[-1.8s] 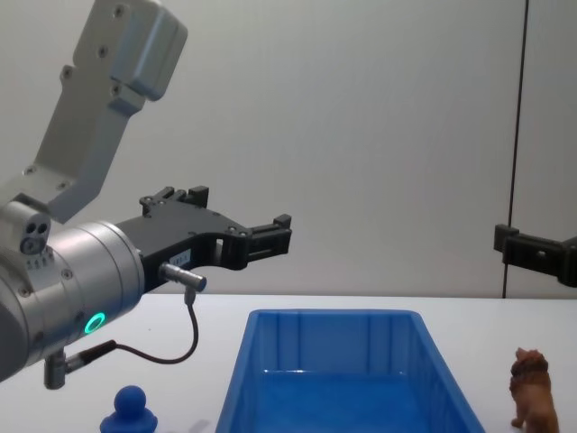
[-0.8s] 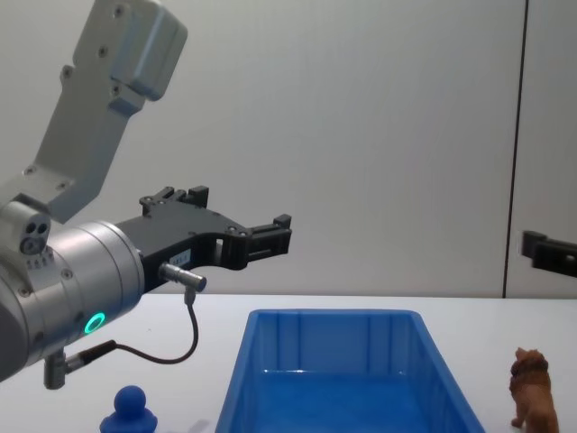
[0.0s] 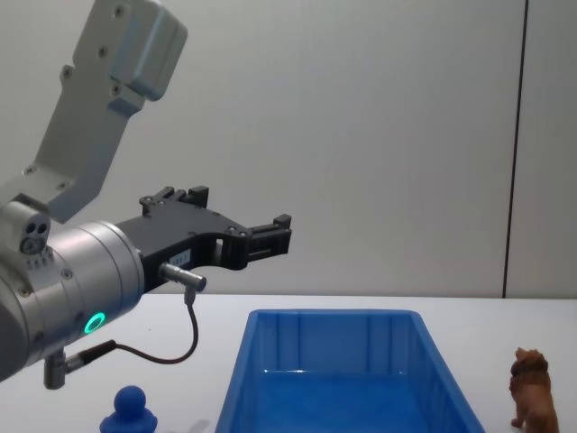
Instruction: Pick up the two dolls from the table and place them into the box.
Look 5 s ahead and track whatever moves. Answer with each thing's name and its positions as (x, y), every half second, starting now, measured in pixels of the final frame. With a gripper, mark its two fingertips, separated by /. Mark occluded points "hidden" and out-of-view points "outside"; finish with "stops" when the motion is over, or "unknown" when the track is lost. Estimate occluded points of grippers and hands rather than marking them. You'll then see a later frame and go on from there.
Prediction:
pink toy pig: hidden hidden hidden hidden hidden hidden (571, 275) (510, 256) (416, 324) (338, 415) (301, 429)
robot's right gripper: outside outside outside outside outside outside outside (492, 264)/(520, 259) (403, 275)/(431, 270) (363, 297)/(422, 285) (403, 291)/(479, 277)

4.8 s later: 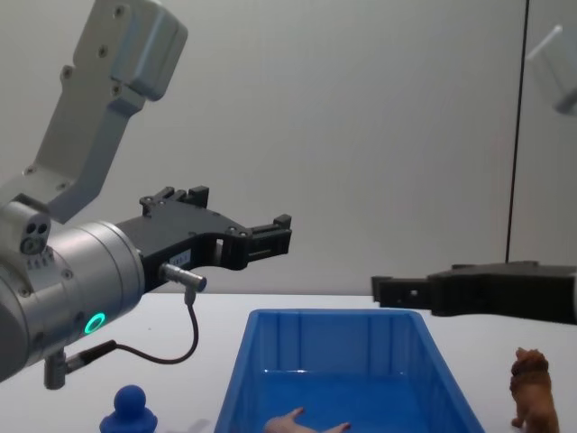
brown toy lion: (534, 395) (534, 395) (534, 395) (534, 395) (534, 395) (534, 395) (525, 363) (509, 309) (485, 299) (445, 354) (405, 408)
robot's right gripper: (374, 294)/(450, 279) (450, 294)/(527, 282) (490, 327)/(566, 317) (489, 367)/(565, 354) (493, 388)/(570, 374) (498, 414)/(566, 400) (517, 412)/(549, 406) (510, 337)/(539, 334) (454, 262)/(482, 261) (387, 272)/(430, 267) (374, 266)/(448, 256)

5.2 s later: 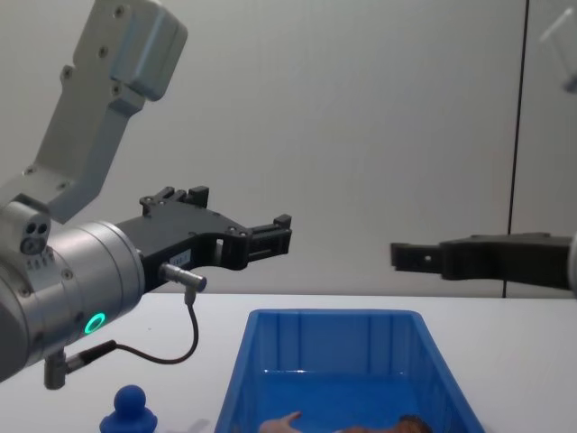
blue rubber duck: (129, 416) (129, 416) (129, 416) (129, 416) (129, 416) (129, 416) (129, 412) (128, 401) (128, 390) (167, 339) (232, 262)
robot's left gripper: (201, 194)/(278, 221) (200, 197)/(277, 224) (155, 230)/(235, 261) (98, 282)/(181, 311) (91, 320)/(166, 350) (91, 357)/(158, 386) (92, 382)/(153, 411) (107, 397)/(157, 425) (124, 400)/(152, 416) (141, 328)/(164, 342) (232, 256)/(249, 268)
robot's right gripper: (392, 259)/(467, 249) (440, 265)/(513, 253) (455, 267)/(527, 254) (459, 268)/(531, 254) stops

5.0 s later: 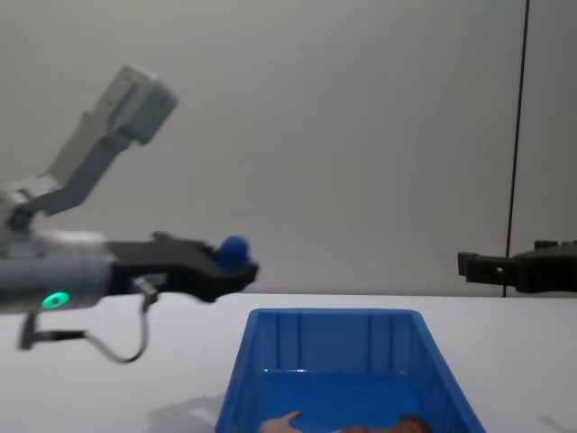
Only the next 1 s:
blue rubber duck: (232, 262) (285, 318) (302, 388)
robot's left gripper: (232, 256)/(249, 268) (305, 221)/(338, 243) (320, 197)/(369, 232)

